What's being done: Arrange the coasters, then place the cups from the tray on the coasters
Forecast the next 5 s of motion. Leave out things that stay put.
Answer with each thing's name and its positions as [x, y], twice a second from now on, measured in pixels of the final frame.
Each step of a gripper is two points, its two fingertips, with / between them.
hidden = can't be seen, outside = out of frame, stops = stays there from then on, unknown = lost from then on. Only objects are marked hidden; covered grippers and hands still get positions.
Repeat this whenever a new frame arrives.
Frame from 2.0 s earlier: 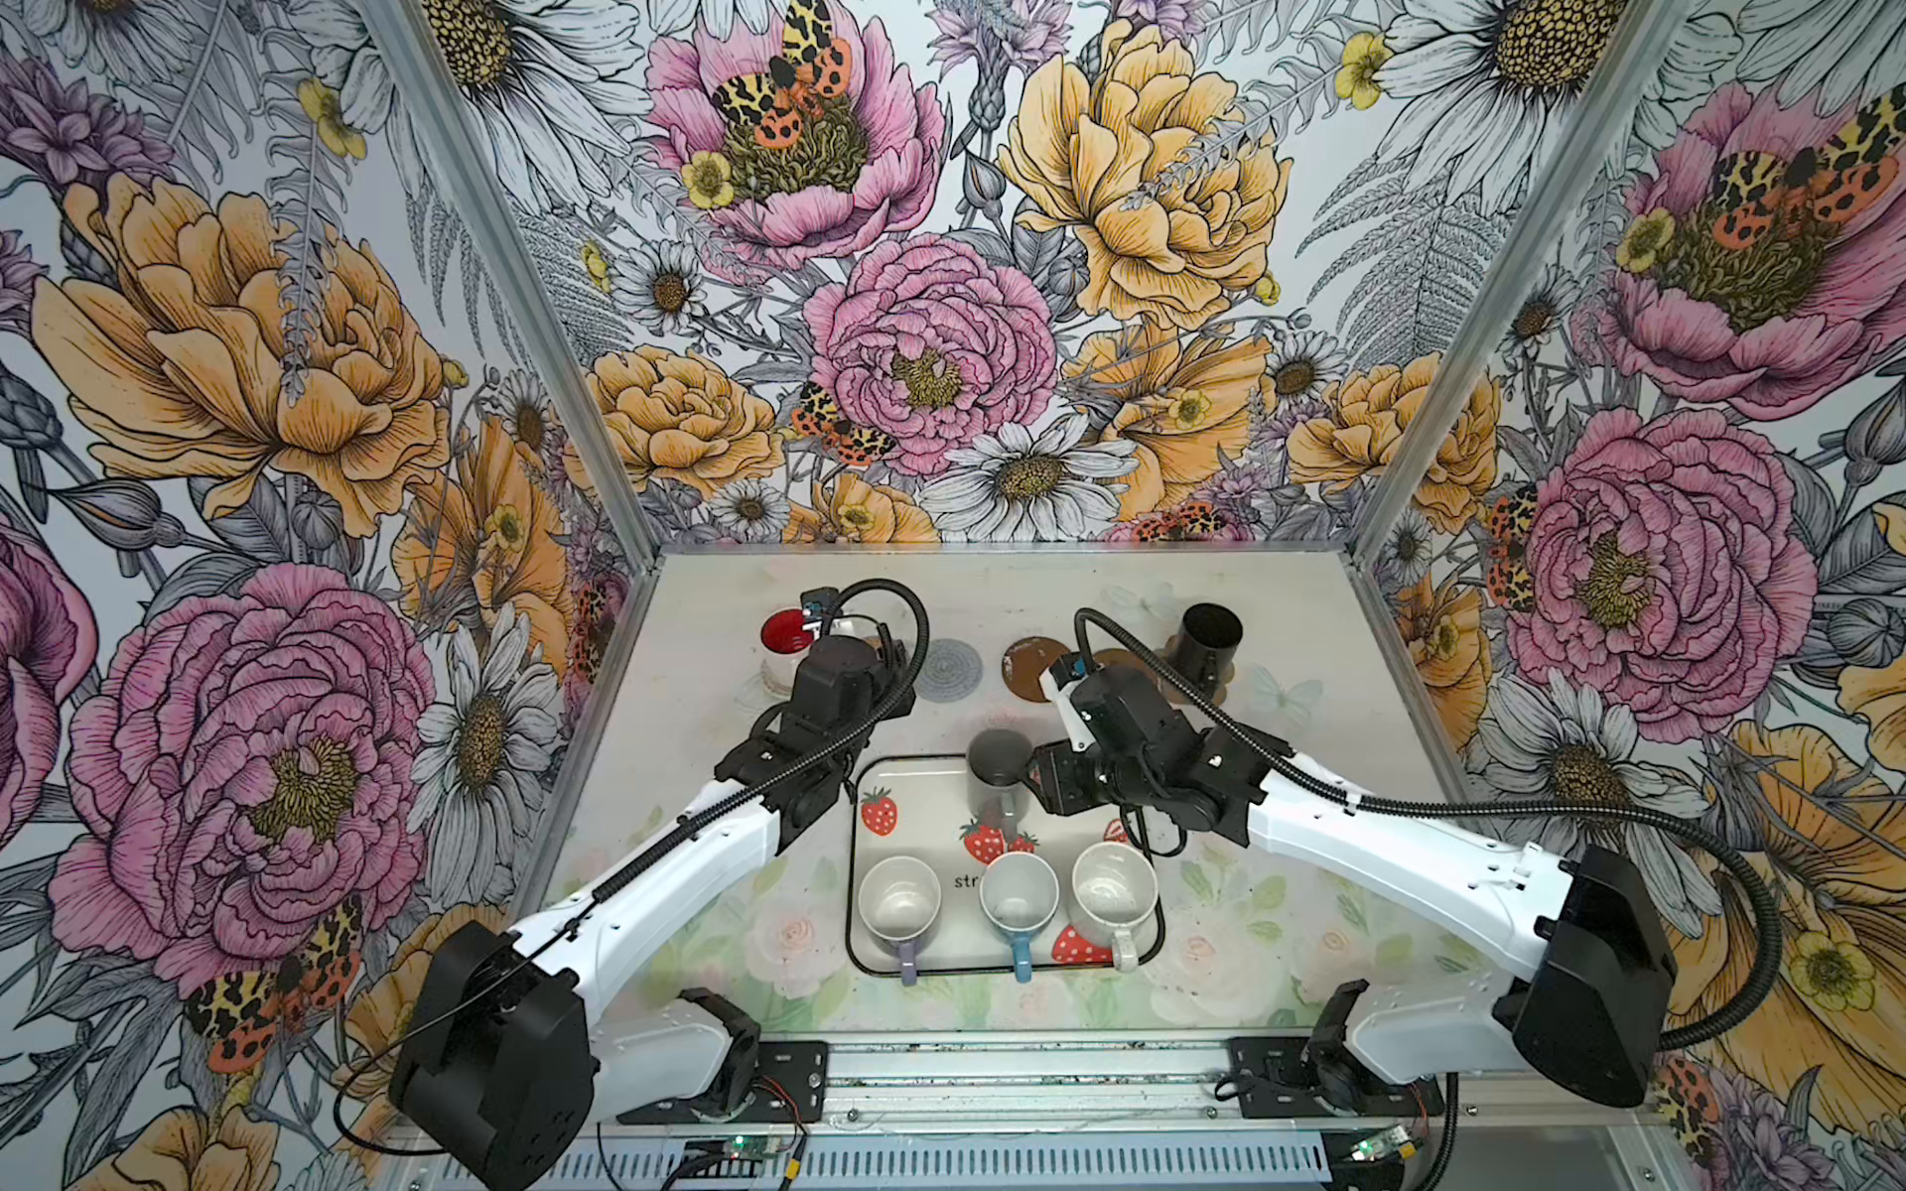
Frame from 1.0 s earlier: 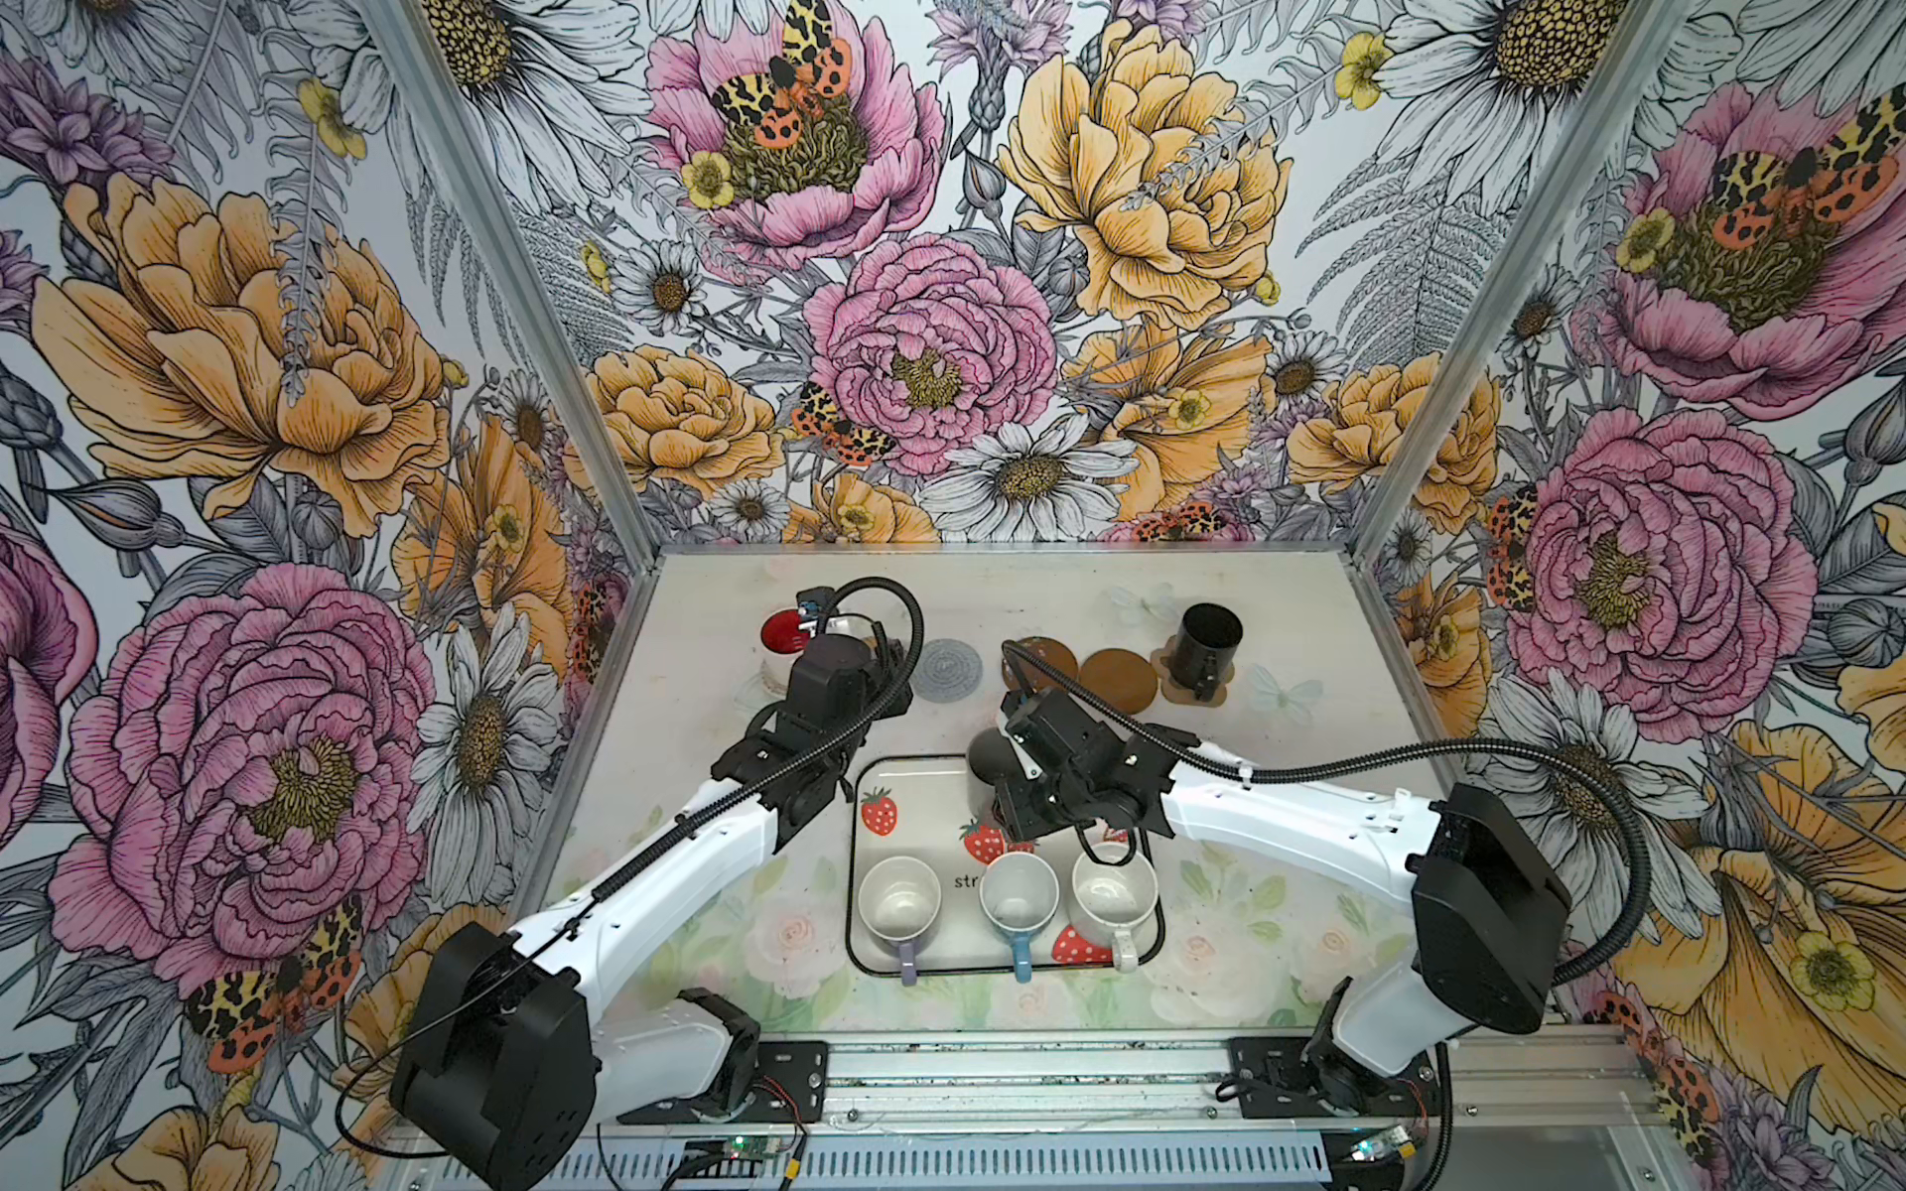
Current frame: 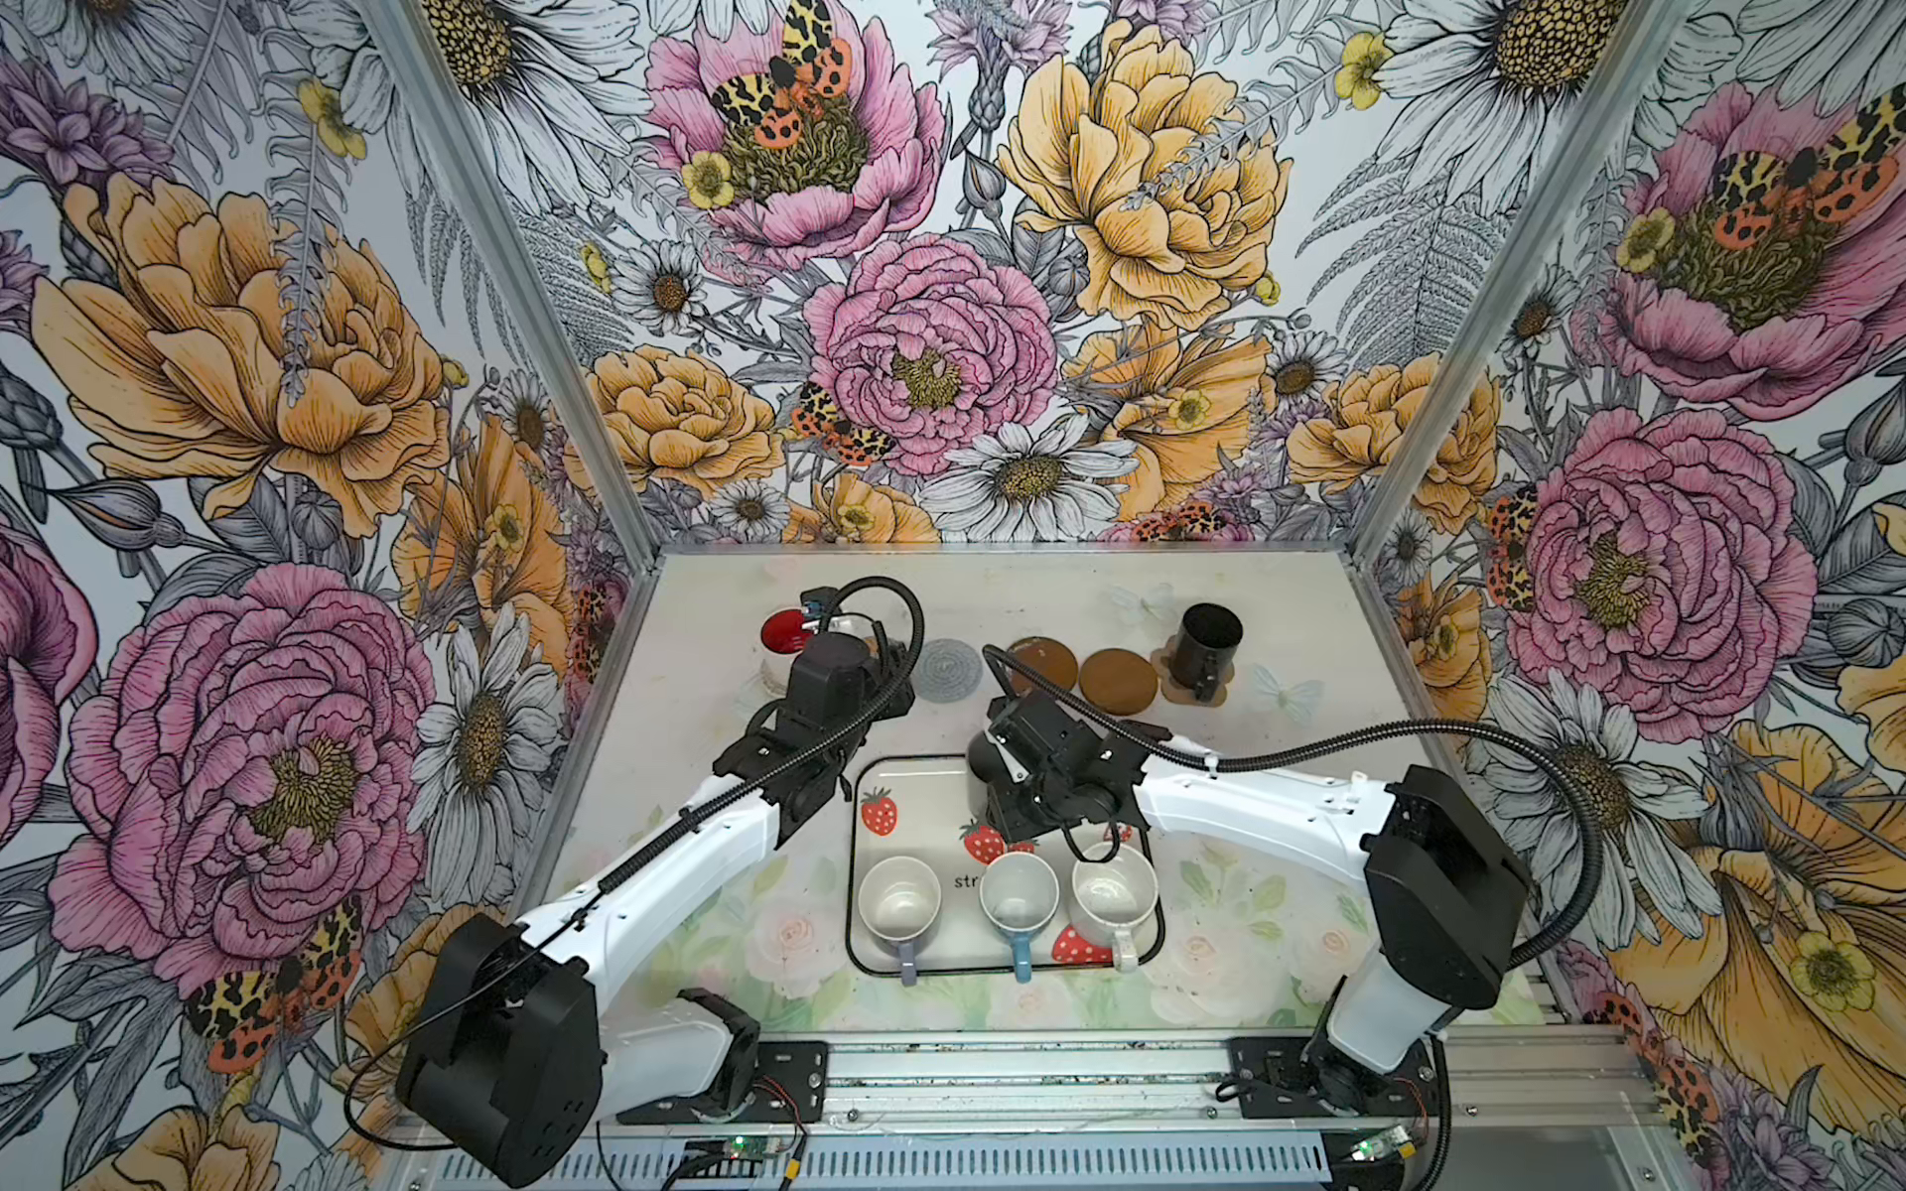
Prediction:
gray mug: [1001, 774] [1001, 774] [1001, 774] [1003, 770] [1020, 752] [1060, 714] [1100, 678] [1126, 656] stops
robot's right gripper: [990, 818]/[1017, 809] [993, 820]/[1014, 813] [1000, 815]/[1009, 811] [1006, 813]/[1015, 809] [1034, 790]/[1043, 786] [1068, 752]/[1077, 748] [1108, 711]/[1117, 708] [1137, 690]/[1146, 689] [1133, 683]/[1142, 682] stops

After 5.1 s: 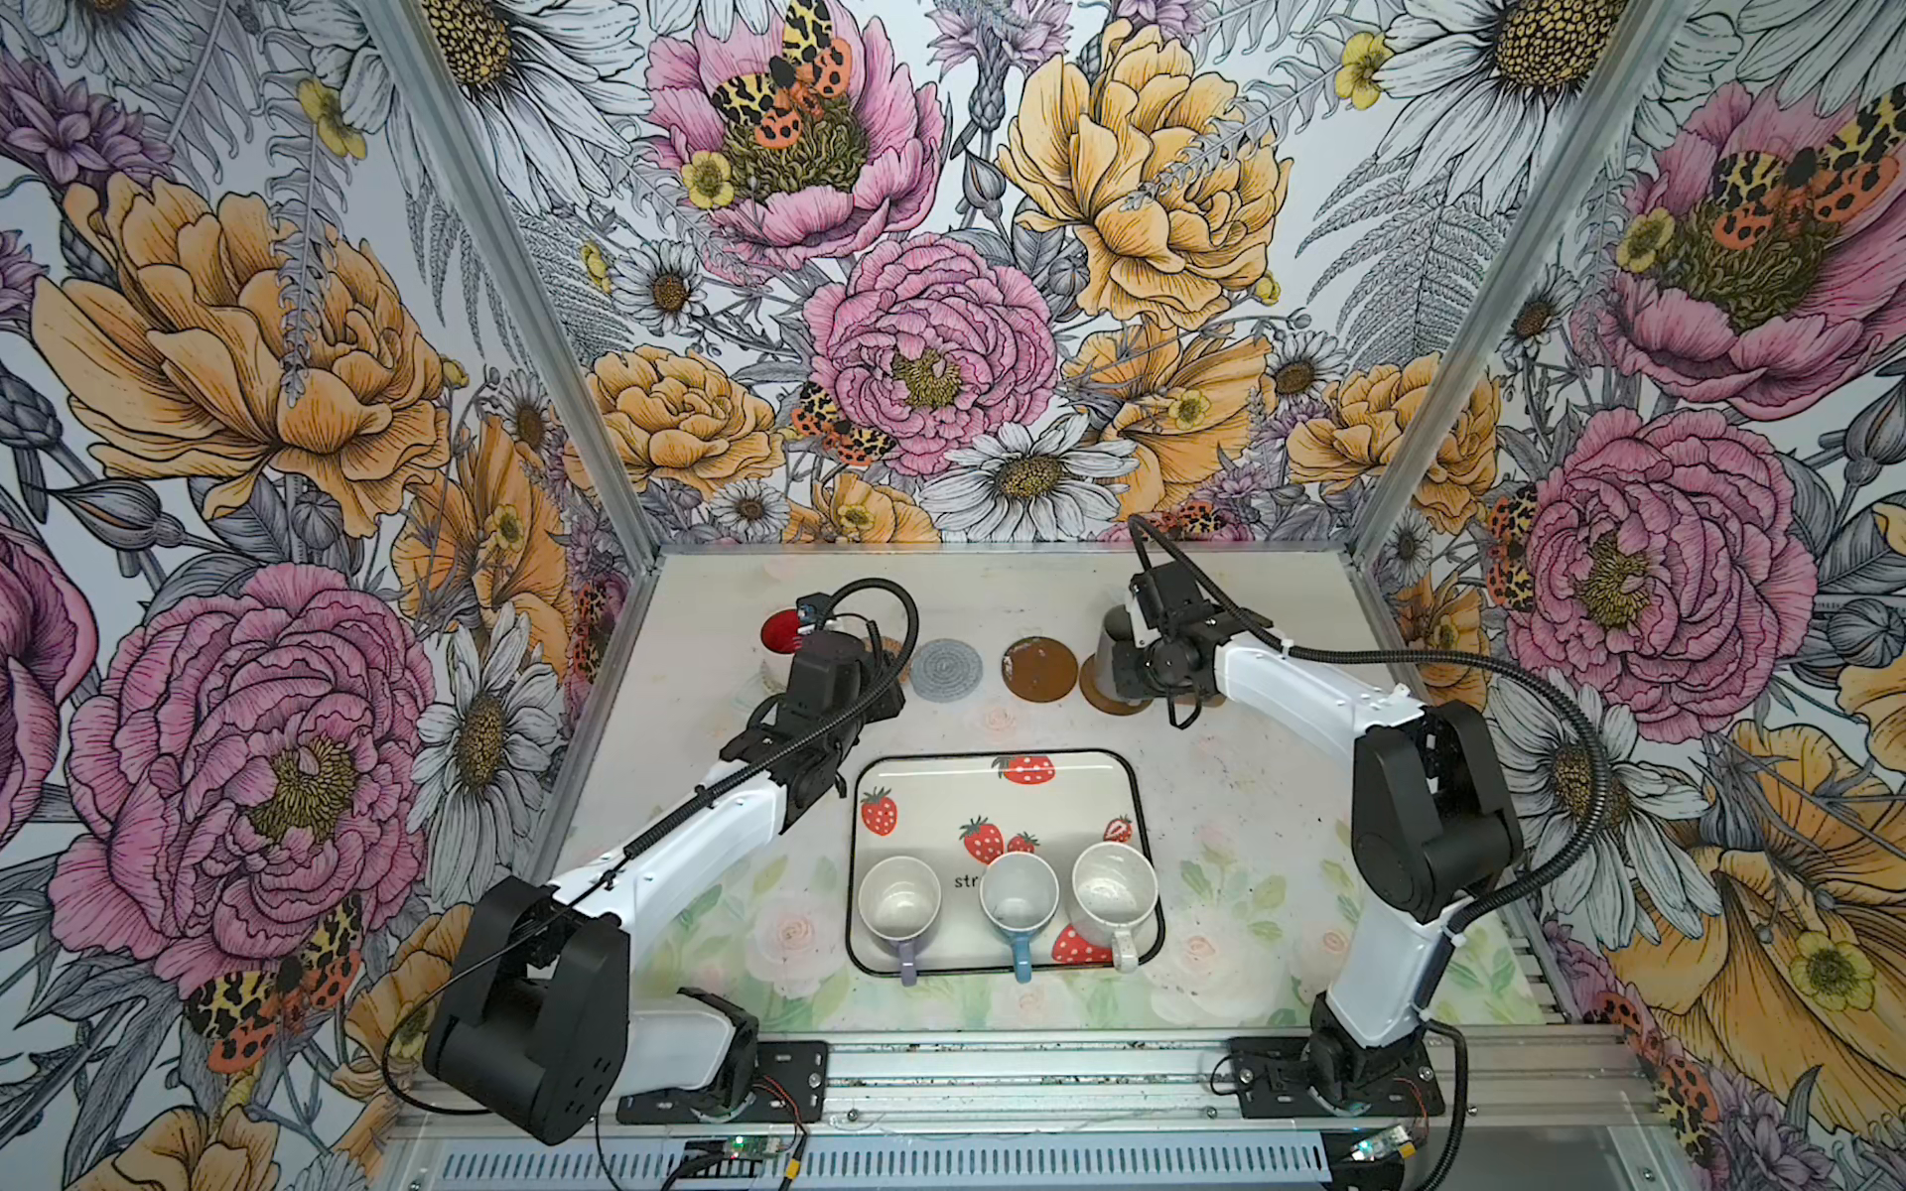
robot's left gripper: [850, 669]/[892, 659] [854, 670]/[896, 660] [854, 670]/[896, 660] [854, 670]/[896, 660] [854, 670]/[896, 660] [853, 669]/[896, 659] [856, 668]/[899, 658] [882, 647]/[930, 642] [838, 695]/[890, 692] [836, 766]/[885, 772] [850, 865]/[896, 874]
robot's right gripper: [1129, 676]/[1137, 675] [1129, 676]/[1137, 675] [1127, 675]/[1136, 675] [1125, 675]/[1134, 675] [1117, 674]/[1136, 674] [1115, 659]/[1148, 658] [1133, 584]/[1169, 588] [1090, 615]/[1121, 623] stops

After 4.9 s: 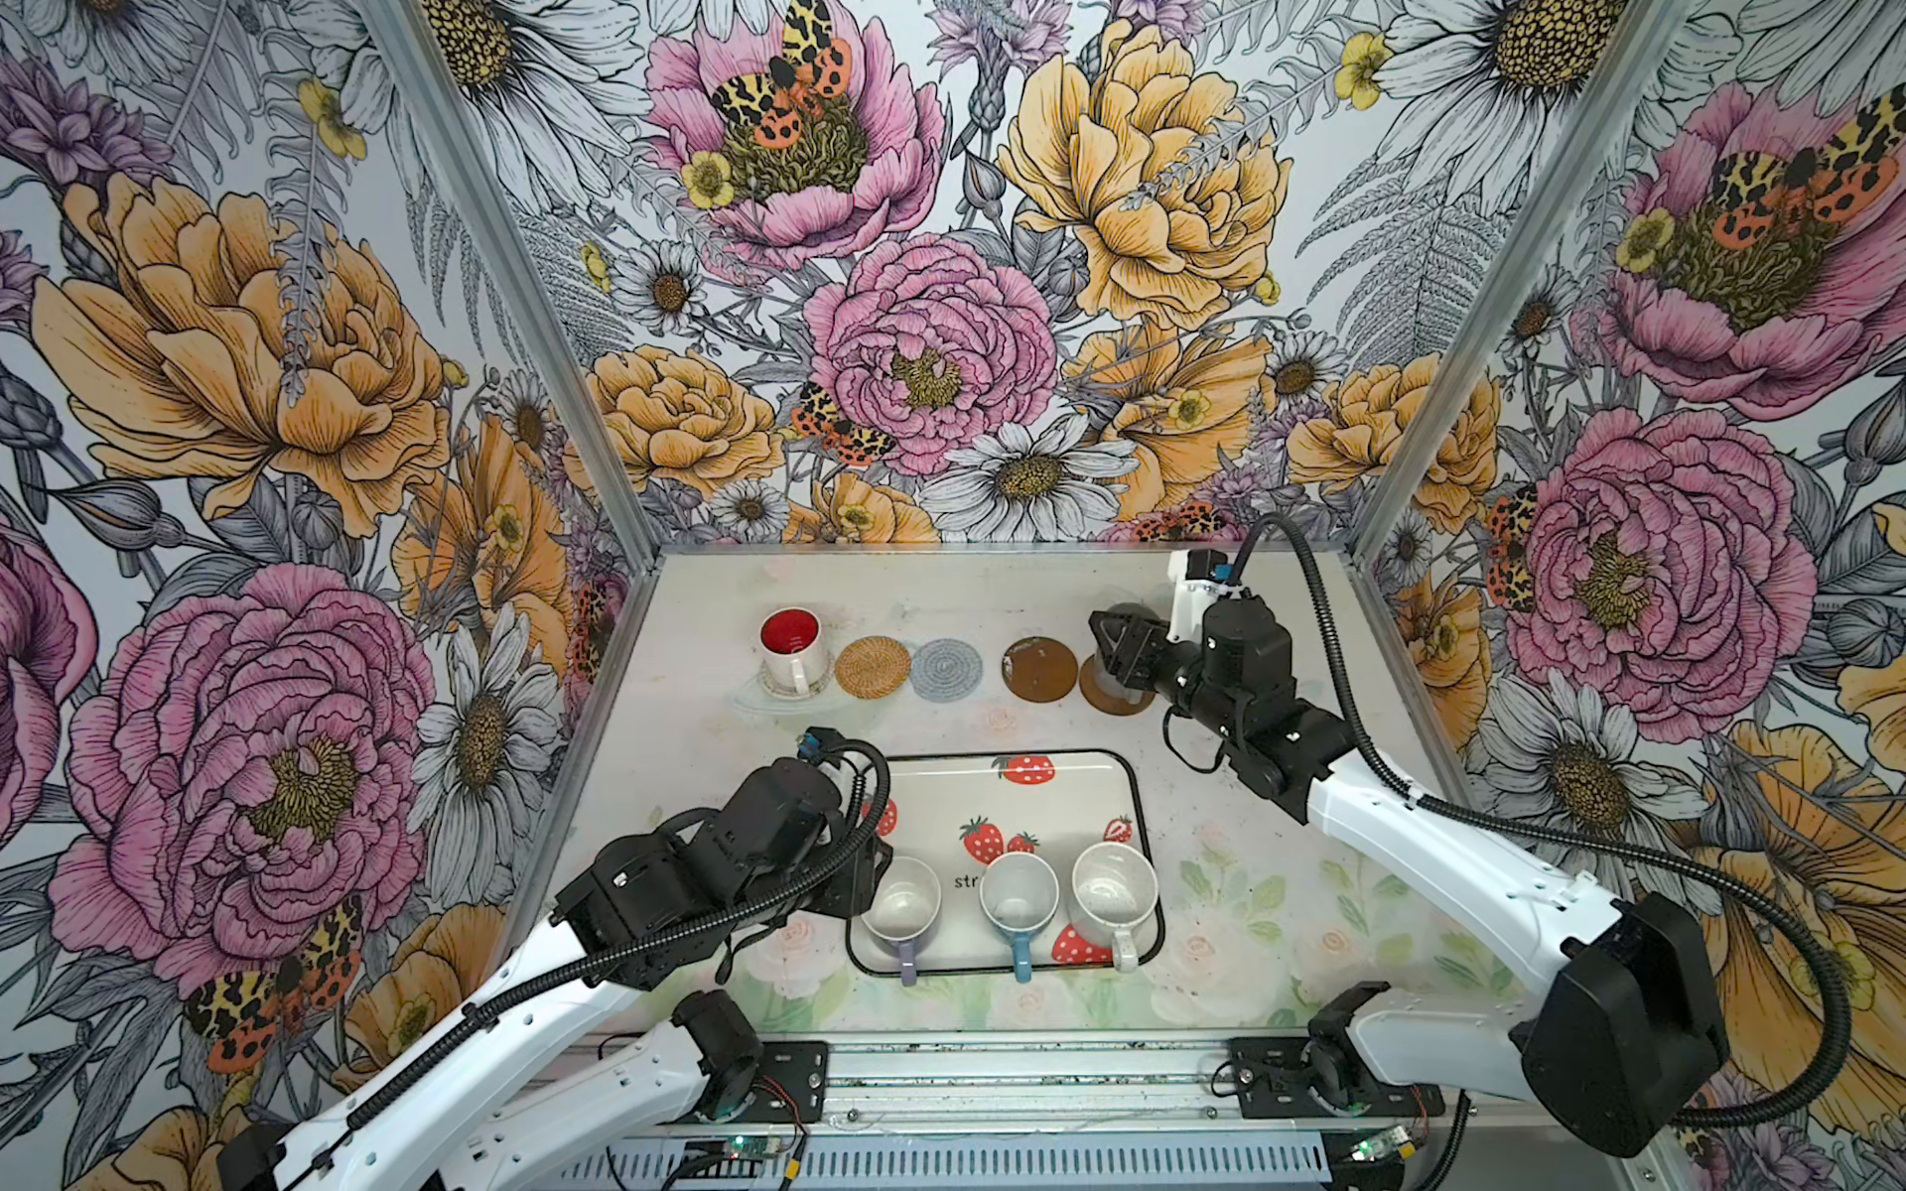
lavender mug with white interior: [899, 905] [899, 905] [899, 905] [905, 899] [908, 896] [911, 894] [914, 891] [924, 871] [918, 829] [902, 777] [887, 719]
robot's left gripper: [843, 848]/[889, 857] [866, 919]/[914, 930] [873, 940]/[924, 949] [882, 944]/[927, 951] [884, 940]/[915, 943] [895, 941]/[911, 942] [898, 938]/[910, 939] [909, 918]/[921, 920] [902, 881]/[914, 881] [879, 831]/[890, 830] [873, 771]/[884, 770]

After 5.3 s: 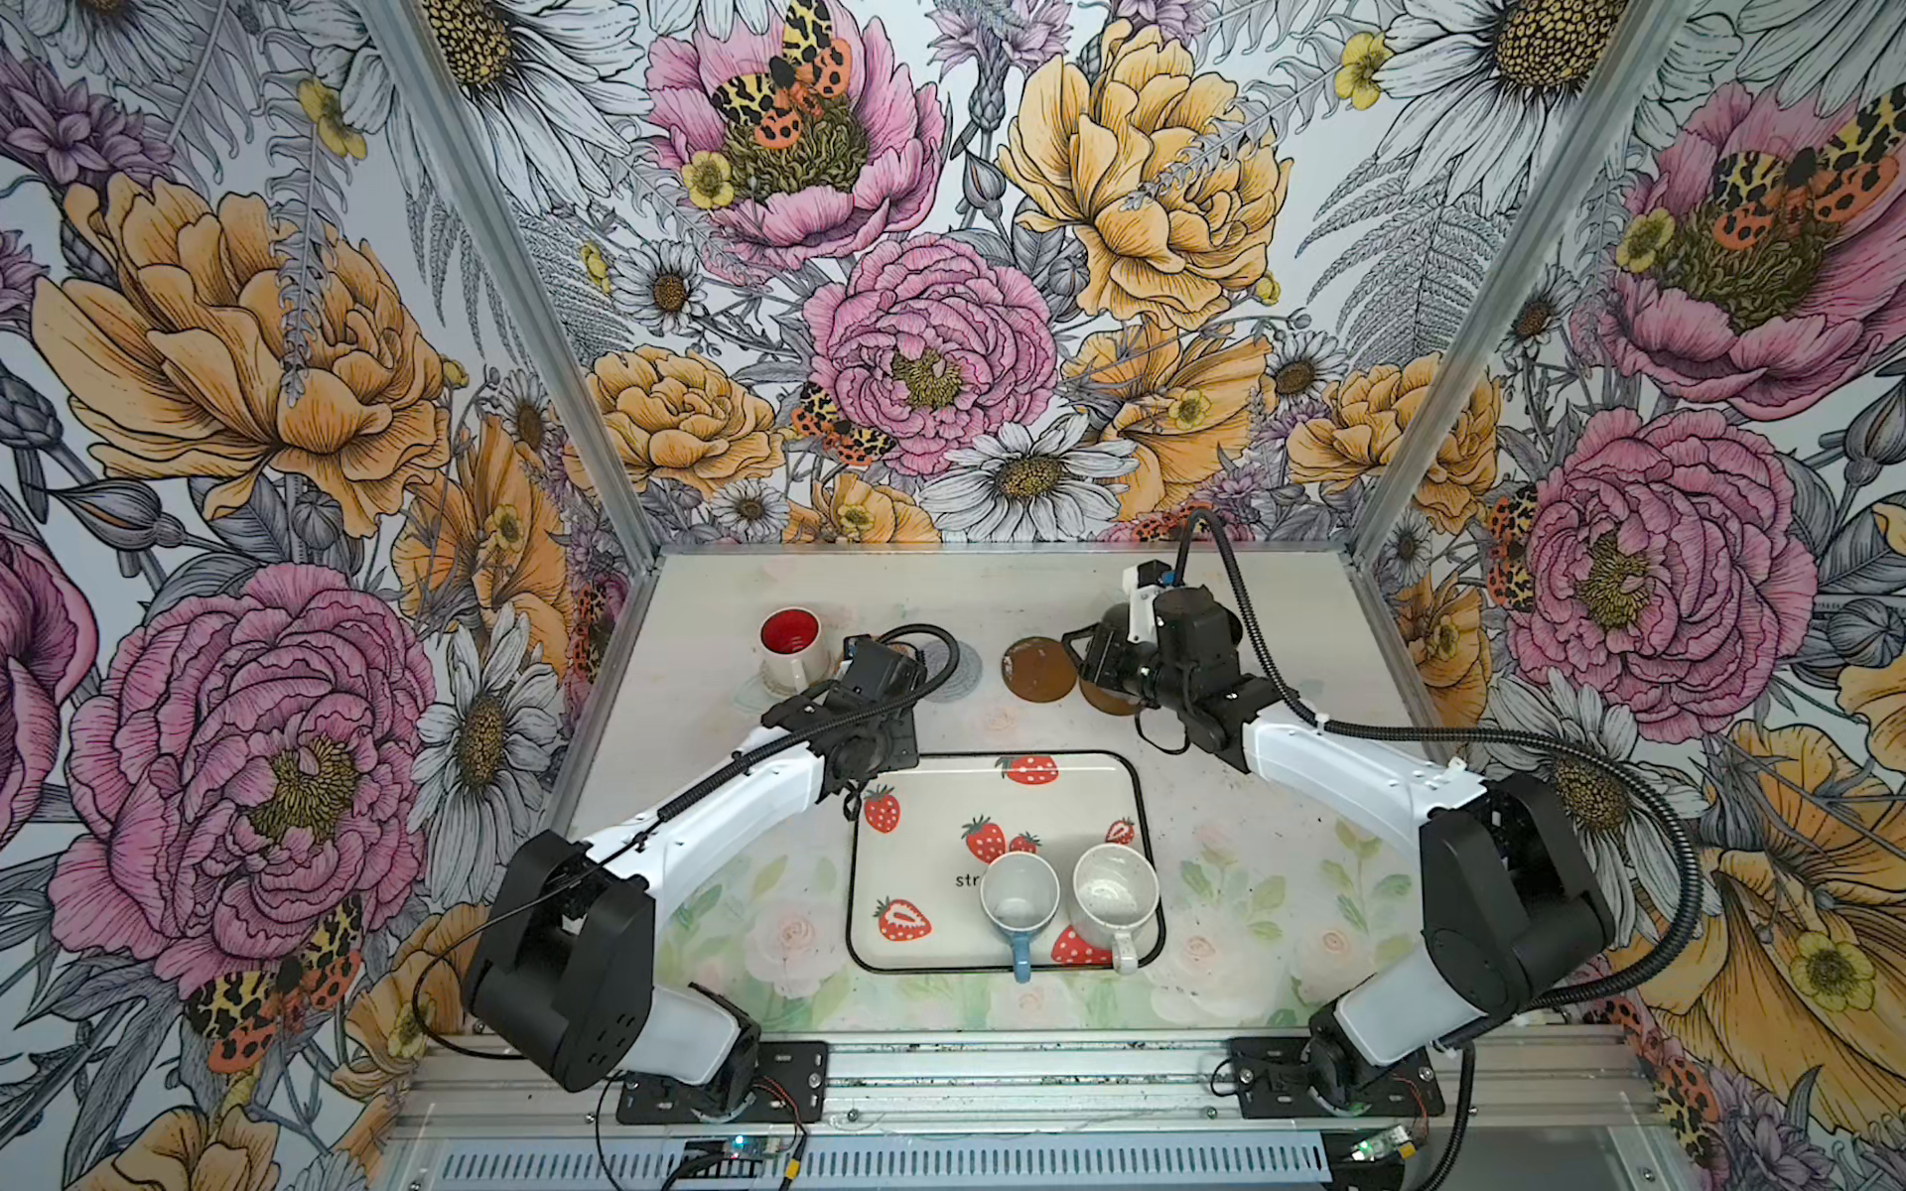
robot's left gripper: [878, 740]/[888, 739] [877, 699]/[888, 697] [875, 677]/[885, 675] [876, 675]/[885, 673] [877, 681]/[886, 679] [876, 680]/[885, 678] [877, 678]/[886, 676] [877, 678]/[886, 676] [876, 680]/[885, 678] stops

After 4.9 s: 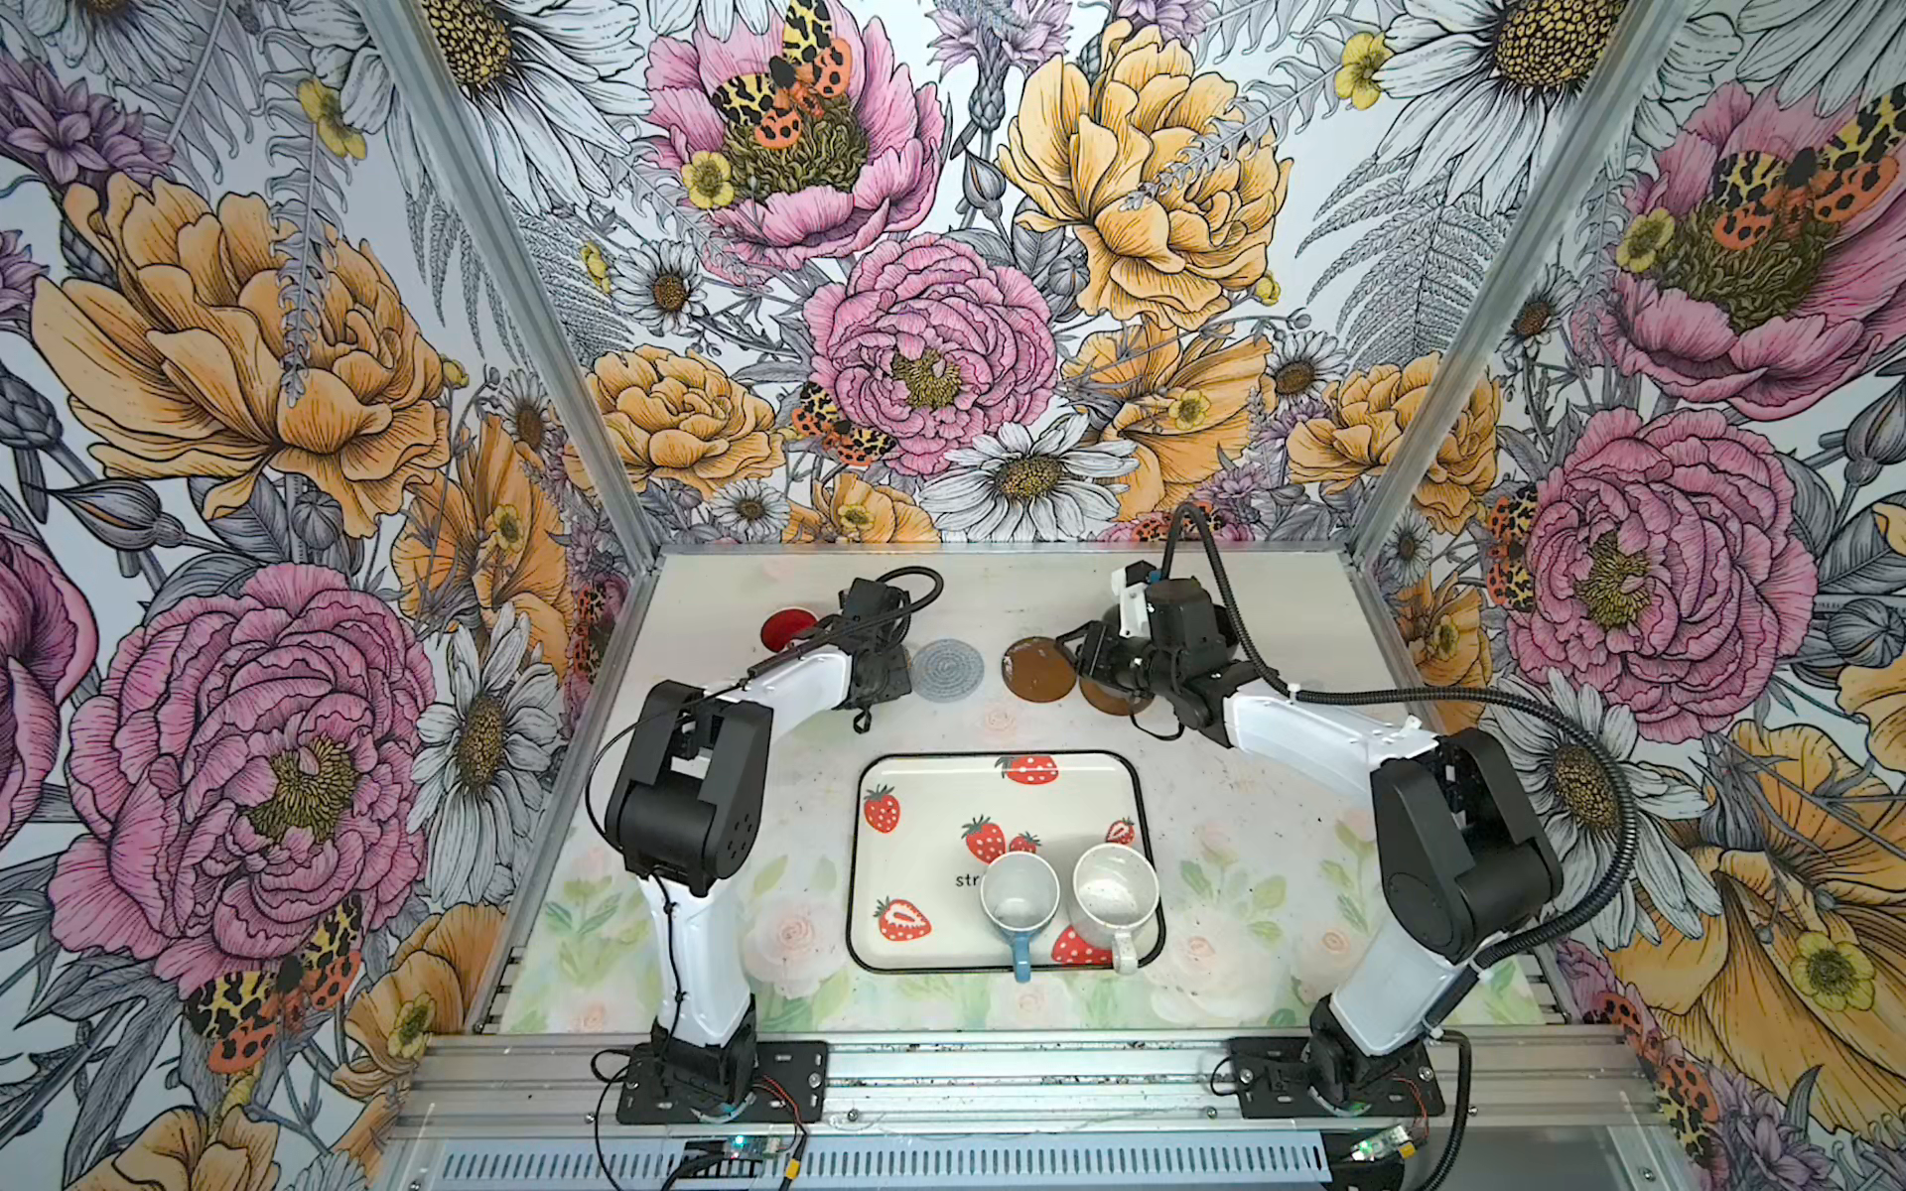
robot's left gripper: [871, 685]/[887, 682] [861, 695]/[890, 689] [858, 694]/[888, 687] [852, 675]/[885, 668] [848, 638]/[883, 627] [855, 668]/[889, 657] [861, 660]/[895, 649] [847, 662]/[884, 650] stops
robot's right gripper: [1057, 642]/[1077, 649] [1057, 642]/[1077, 650] [1057, 643]/[1077, 651] [1060, 639]/[1080, 646] [1047, 647]/[1068, 653] [1040, 653]/[1060, 657] [1066, 657]/[1089, 659] [1102, 759]/[1125, 757] [1105, 849]/[1128, 842] [1112, 914]/[1139, 905] [1117, 948]/[1151, 938]

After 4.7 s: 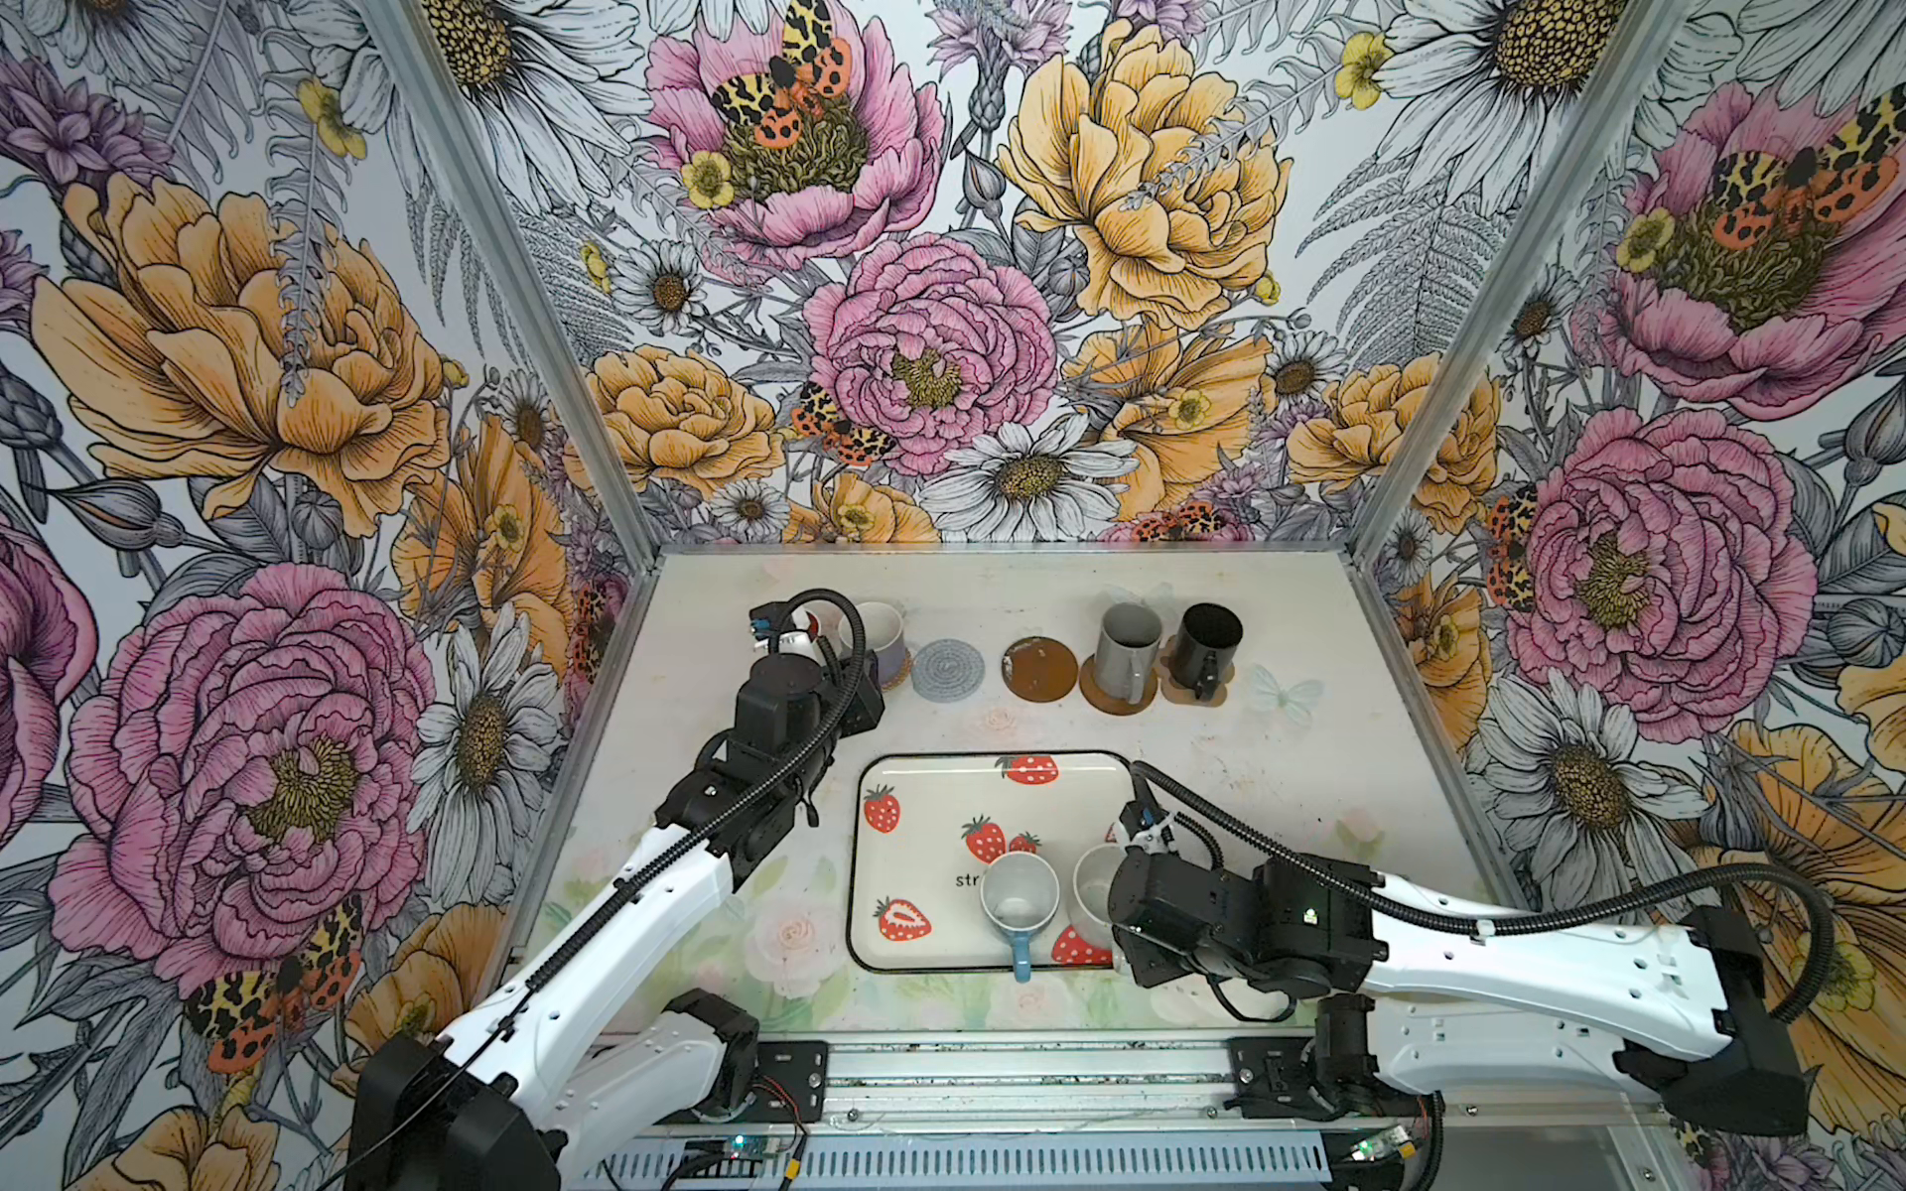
white mug: [1114, 890] [1114, 890] [1114, 890] [1114, 890] [1114, 890] [1116, 874] [1117, 840] [1104, 779] [1076, 723] [1054, 676] [1049, 656]
robot's right gripper: [1116, 934]/[1145, 924] [1113, 955]/[1150, 943] [1104, 963]/[1145, 950] [1110, 953]/[1137, 947] [1117, 947]/[1131, 944] [1116, 944]/[1130, 939] [1124, 909]/[1138, 905] [1117, 839]/[1130, 835] [1089, 767]/[1102, 763] [1074, 725]/[1086, 720] [1060, 691]/[1072, 688]

